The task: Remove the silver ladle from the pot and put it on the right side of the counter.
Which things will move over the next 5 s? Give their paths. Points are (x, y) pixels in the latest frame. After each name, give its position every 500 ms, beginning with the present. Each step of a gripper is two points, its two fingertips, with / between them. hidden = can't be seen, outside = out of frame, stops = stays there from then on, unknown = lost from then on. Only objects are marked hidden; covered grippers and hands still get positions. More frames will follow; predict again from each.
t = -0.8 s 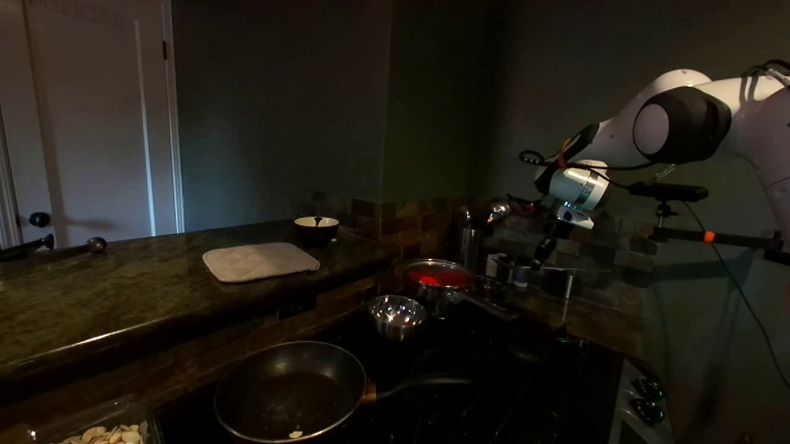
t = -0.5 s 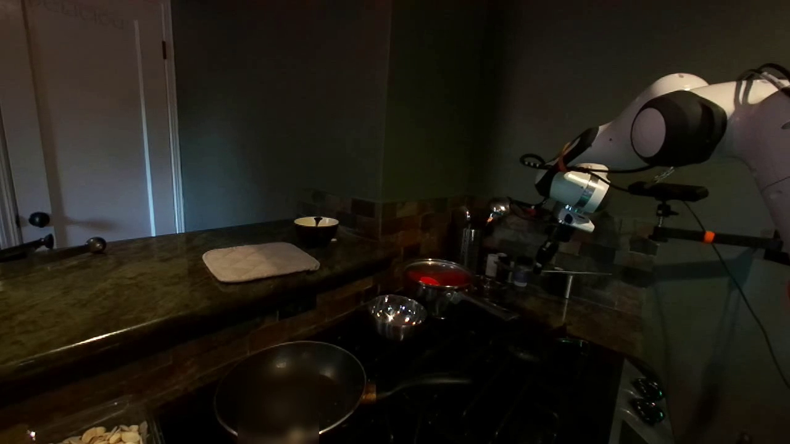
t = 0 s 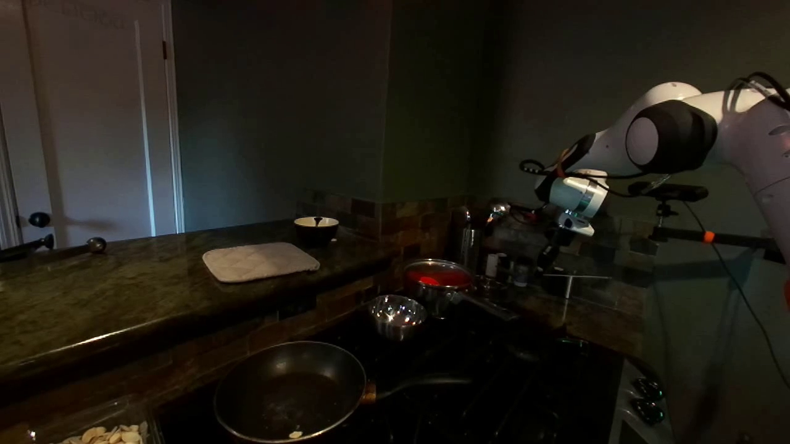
silver ladle: (548, 274) (548, 274) (551, 277) (555, 281) (558, 285) (555, 291) (552, 294) stops
gripper: (539, 279)/(540, 278) (539, 278)/(540, 277) (539, 278)/(540, 277) (546, 282)/(547, 282) (548, 290)/(549, 289) (545, 296)/(546, 296) (543, 296)/(544, 296) (543, 296)/(544, 296) (543, 297)/(544, 296) (541, 296)/(547, 294) (546, 294)/(555, 289)

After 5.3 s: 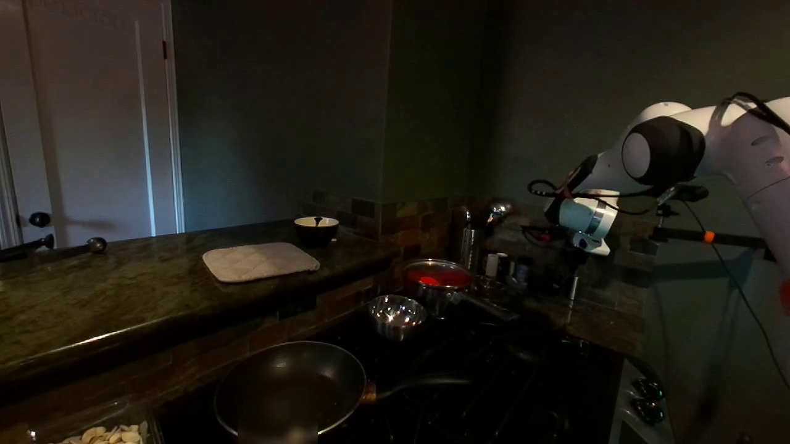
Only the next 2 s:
gripper: (556, 294)/(563, 287) (561, 283)/(572, 277) (553, 263)/(570, 260) (534, 273)/(555, 267) (542, 271)/(560, 263)

